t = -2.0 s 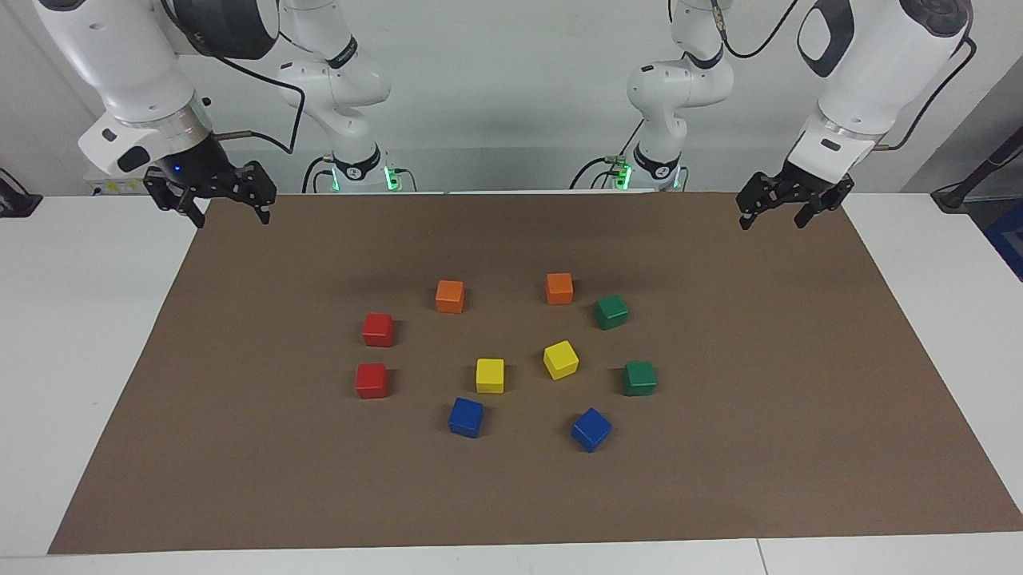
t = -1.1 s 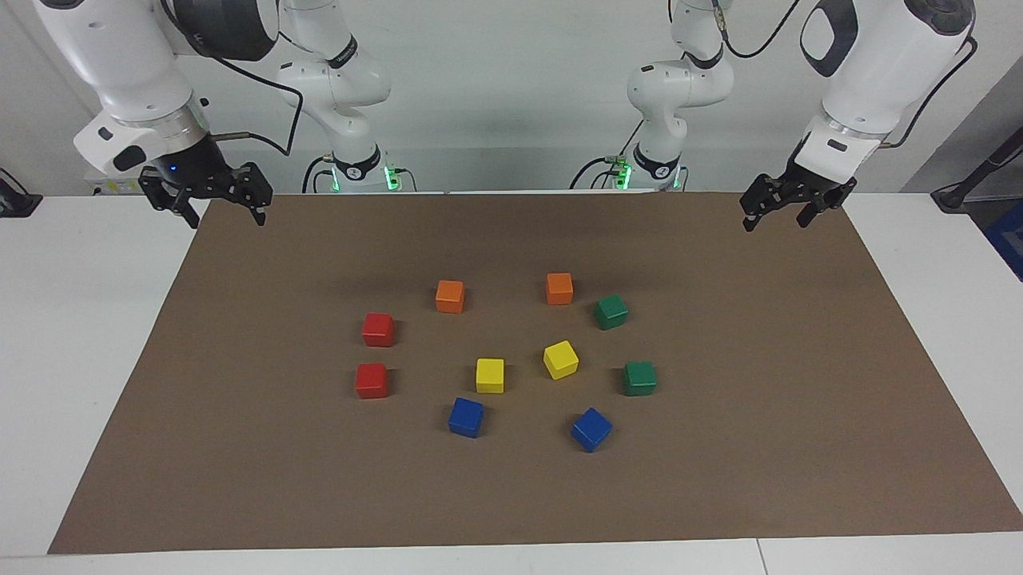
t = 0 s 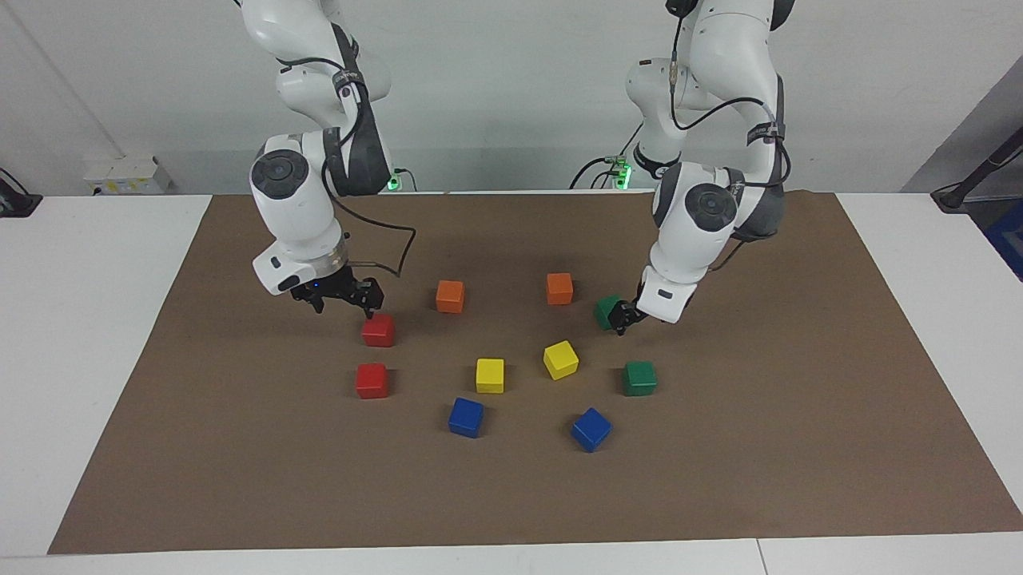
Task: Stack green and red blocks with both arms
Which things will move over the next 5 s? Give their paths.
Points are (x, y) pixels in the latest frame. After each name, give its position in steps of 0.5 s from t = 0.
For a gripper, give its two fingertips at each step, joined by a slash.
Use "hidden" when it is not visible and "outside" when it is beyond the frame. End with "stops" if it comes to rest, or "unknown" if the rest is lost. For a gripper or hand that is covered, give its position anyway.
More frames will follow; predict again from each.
red block: (379, 329) (379, 329) (379, 329) (379, 329) (377, 329) (376, 331) (331, 334) (288, 358) (277, 369) stops
green block: (611, 311) (611, 312) (612, 313) (649, 315) (739, 328) (746, 344) (754, 347) (761, 348) stops
robot's left gripper: (622, 332)/(661, 320) (608, 335)/(645, 320) (595, 327)/(630, 312) (610, 325)/(631, 317) (725, 336)/(749, 333) (735, 353)/(759, 351) (745, 355)/(770, 353) (752, 356)/(776, 354) (741, 370)/(783, 360) (634, 382)/(676, 370) (631, 389)/(671, 377)
robot's right gripper: (322, 309)/(368, 315) (347, 314)/(390, 321) (355, 315)/(396, 321) (361, 319)/(399, 324) (364, 327)/(395, 331) (368, 329)/(391, 333) (294, 334)/(320, 336) (268, 358)/(294, 360) (268, 367)/(294, 369) (256, 362)/(302, 365) (307, 361)/(356, 365)

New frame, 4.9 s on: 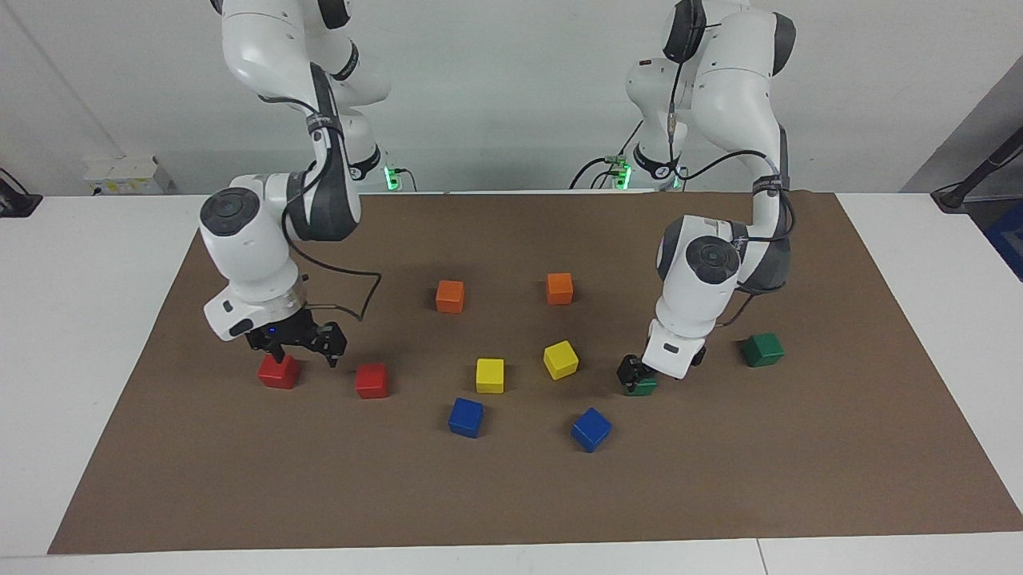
red block: (372, 380) (372, 380) (372, 380) (372, 380) (358, 381) (277, 366) (256, 363) (261, 364) stops
green block: (639, 377) (645, 378) (670, 373) (748, 343) (780, 333) (786, 335) (782, 337) stops
robot's left gripper: (633, 388)/(674, 377) (616, 387)/(657, 377) (651, 378)/(674, 370) (755, 341)/(780, 336) (760, 338)/(785, 334) (769, 340)/(794, 337) (765, 341)/(790, 338) (763, 342)/(788, 339) (760, 343)/(789, 339) (759, 336)/(801, 331) (777, 280)/(825, 274)
robot's right gripper: (283, 359)/(331, 363) (327, 386)/(376, 391) (346, 389)/(394, 389) (348, 384)/(391, 383) (354, 384)/(380, 383) (265, 362)/(293, 363) (252, 362)/(279, 365) (256, 363)/(282, 367) (260, 365)/(285, 370) (260, 366)/(289, 371) (250, 360)/(294, 368)

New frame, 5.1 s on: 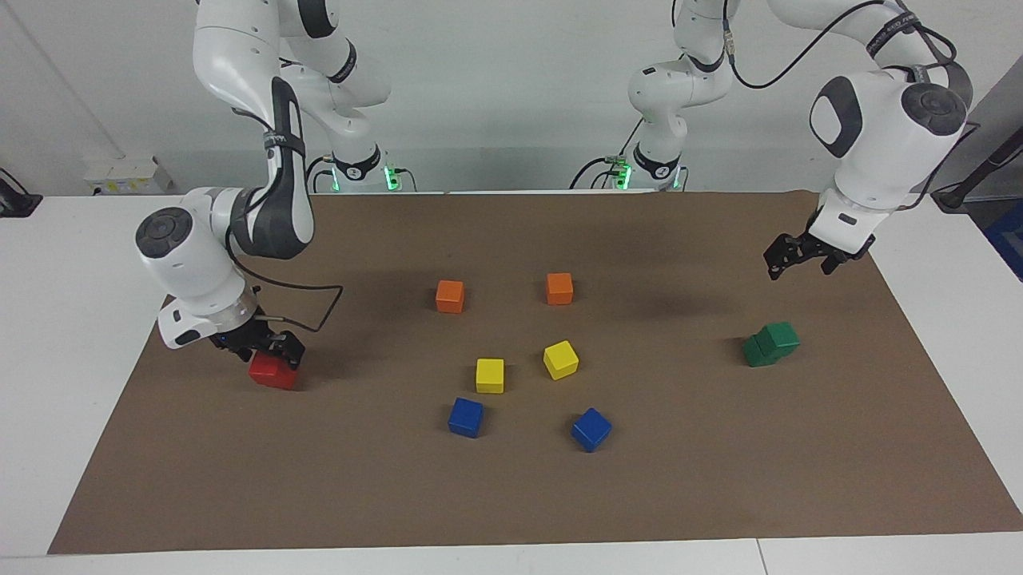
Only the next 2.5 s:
robot's left gripper: (776, 274)/(825, 268) (764, 262)/(814, 257) (758, 251)/(807, 248) (757, 229)/(808, 226) (763, 223)/(815, 220) (765, 226)/(817, 223)
robot's right gripper: (249, 356)/(294, 364) (233, 281)/(284, 284) (210, 232)/(267, 233) (197, 217)/(256, 219) stops

